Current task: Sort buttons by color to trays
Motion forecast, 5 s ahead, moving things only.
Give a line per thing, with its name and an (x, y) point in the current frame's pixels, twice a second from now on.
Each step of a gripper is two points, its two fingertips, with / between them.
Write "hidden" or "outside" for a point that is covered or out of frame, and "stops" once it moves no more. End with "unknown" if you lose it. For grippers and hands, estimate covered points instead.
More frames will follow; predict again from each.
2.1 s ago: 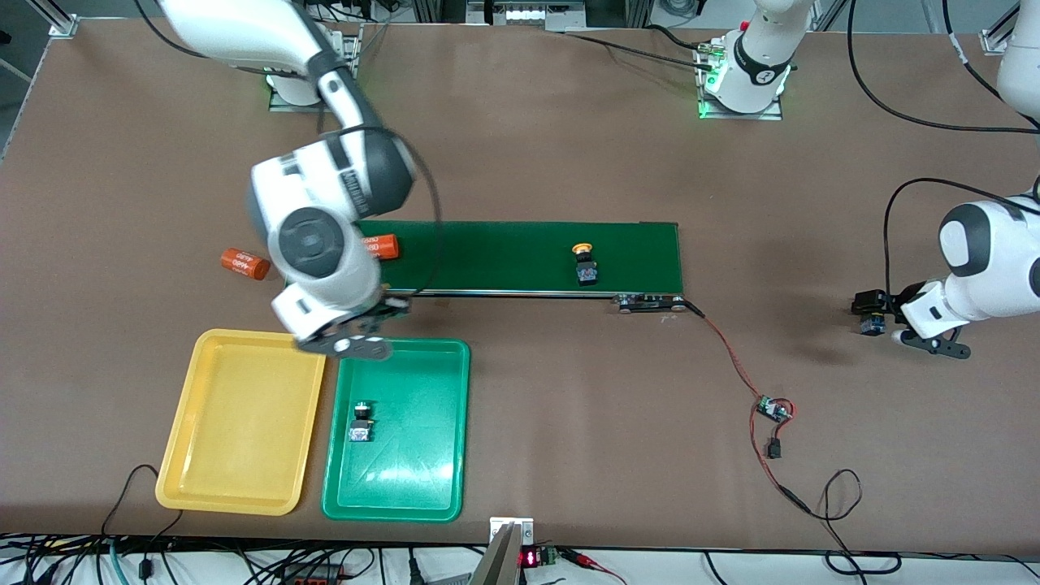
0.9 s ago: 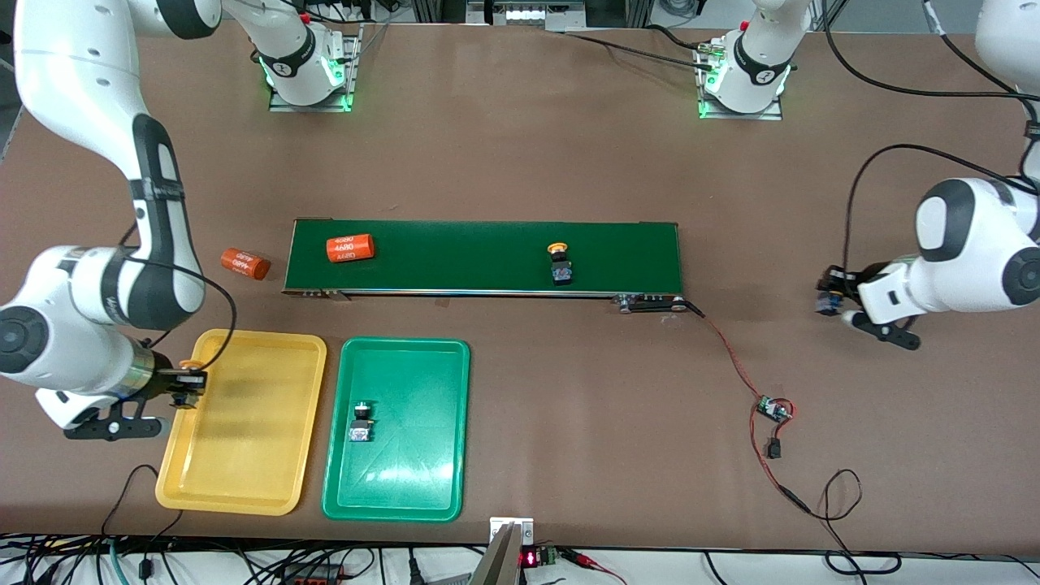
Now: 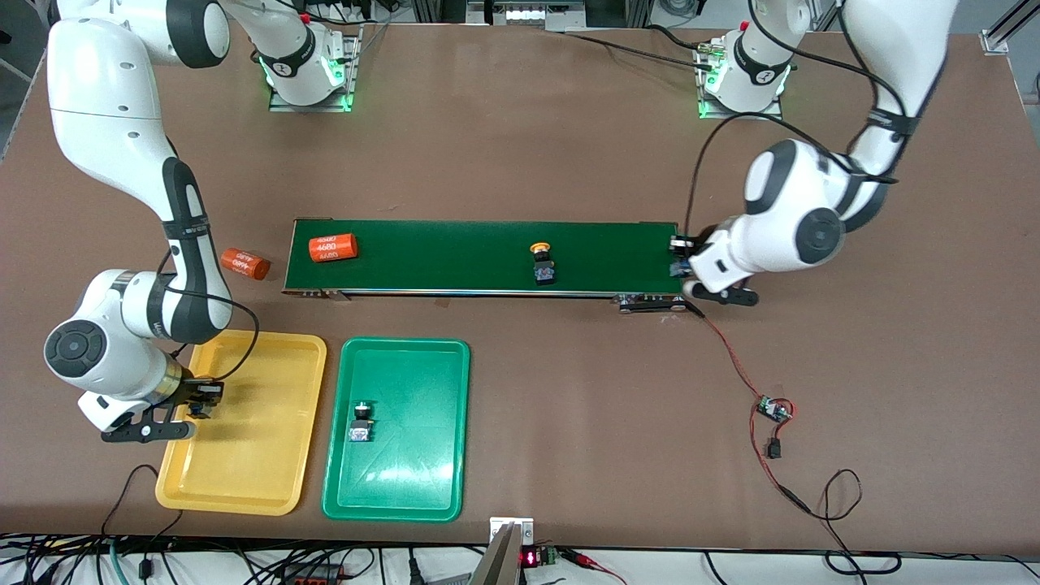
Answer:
yellow-capped push button: (543, 263) (532, 263) (522, 263) (513, 263) (502, 263) (494, 262) (483, 261) (470, 261) (435, 274) (400, 287) (304, 333)
green-capped push button: (681, 258) (648, 258) (638, 258) (628, 258) (617, 258) (606, 258) (596, 258) (586, 258) (575, 258) (564, 258) (554, 258)
orange cylinder: (333, 247) (322, 247) (314, 247) (305, 247) (292, 247) (277, 252) (268, 277) (260, 301) (264, 304) (269, 306) hidden
orange cylinder: (245, 263) (245, 263) (245, 263) (245, 263) (245, 263) (244, 265) (230, 275) (218, 285) (216, 288) (215, 291) hidden
robot's left gripper: (672, 251)/(686, 253) (637, 249)/(651, 251) (627, 254)/(642, 256) (624, 262)/(665, 268) (705, 300)/(750, 298) (845, 303)/(899, 295) (890, 280)/(950, 274) (905, 268)/(968, 262) (912, 261)/(975, 255) (915, 252)/(980, 249) (919, 256)/(984, 252)
robot's right gripper: (196, 401)/(213, 401) (192, 399)/(229, 398) (228, 372)/(274, 370) (319, 319)/(367, 321) (420, 272)/(470, 271) (458, 259)/(505, 258) (456, 264)/(501, 263) (448, 254)/(490, 254) (457, 260)/(473, 260) (419, 283)/(436, 284) (298, 337)/(316, 338)

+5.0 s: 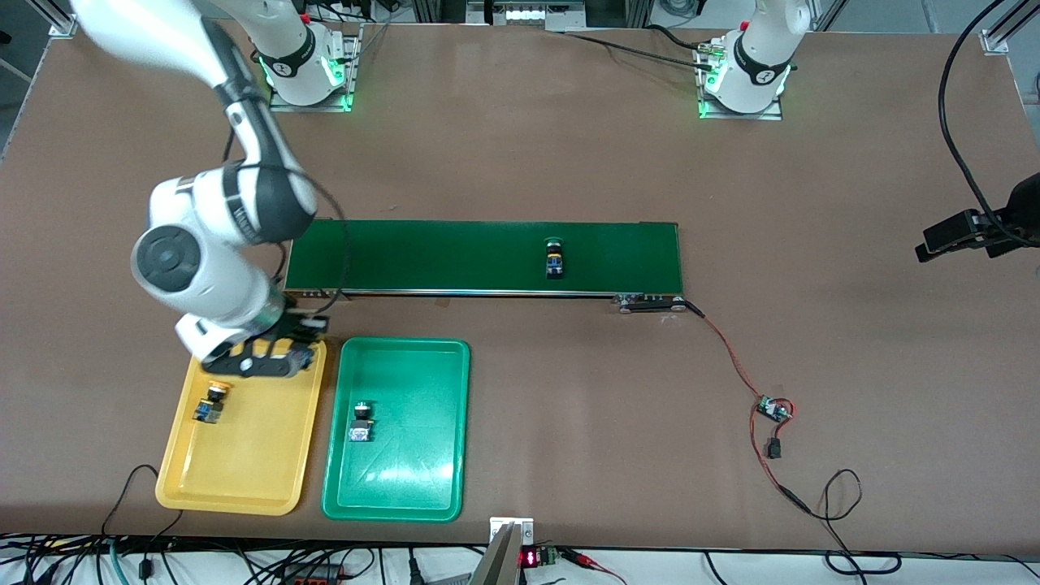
yellow-capped push button: (301, 335) (258, 388) (257, 402) (257, 411) stops
green-capped push button: (554, 258) (543, 258) (532, 258) (521, 258) (510, 258) (499, 258) (489, 258) (478, 258) (467, 257) (458, 256) (448, 261)
robot's right gripper: (295, 339)/(313, 340) (252, 388)/(269, 388) (251, 405)/(268, 404) (241, 407)/(278, 406) (280, 373)/(328, 373) (349, 305)/(398, 307) (406, 253)/(453, 258) (423, 248)/(467, 255) (431, 253)/(474, 259) (432, 258)/(470, 263) (442, 265)/(457, 267)

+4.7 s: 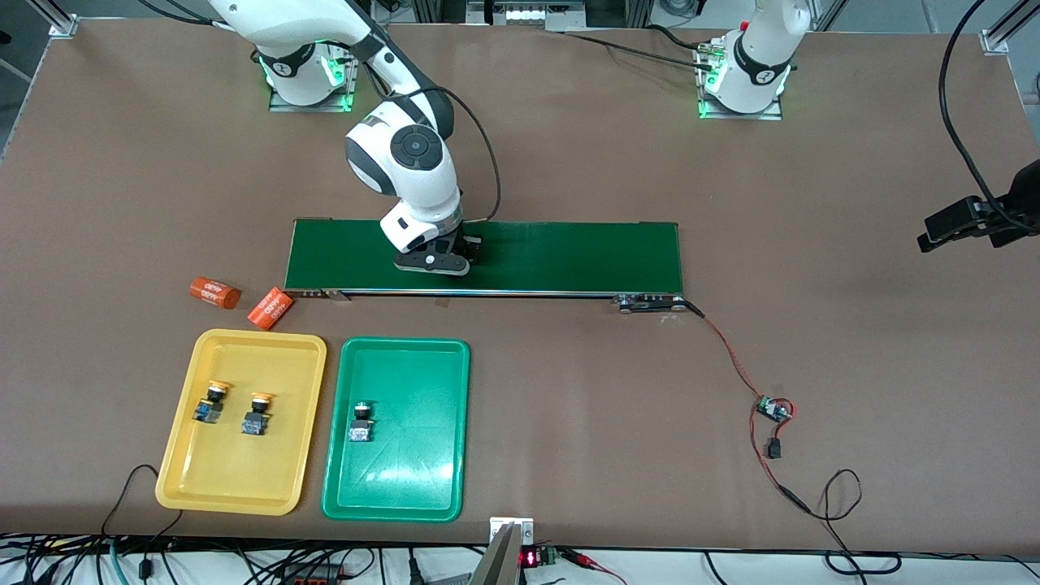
green-capped push button: (455, 255) (443, 266) (402, 308) (390, 366) (393, 392) (393, 400) stops
robot's right gripper: (435, 261)/(465, 264) (433, 276)/(449, 278) (381, 318)/(399, 318) (372, 384)/(389, 383) (389, 407)/(405, 406) (374, 410)/(409, 407) (351, 409)/(398, 408) (269, 370)/(325, 373) (161, 290)/(219, 294) (114, 226)/(171, 229) (104, 219)/(163, 219)

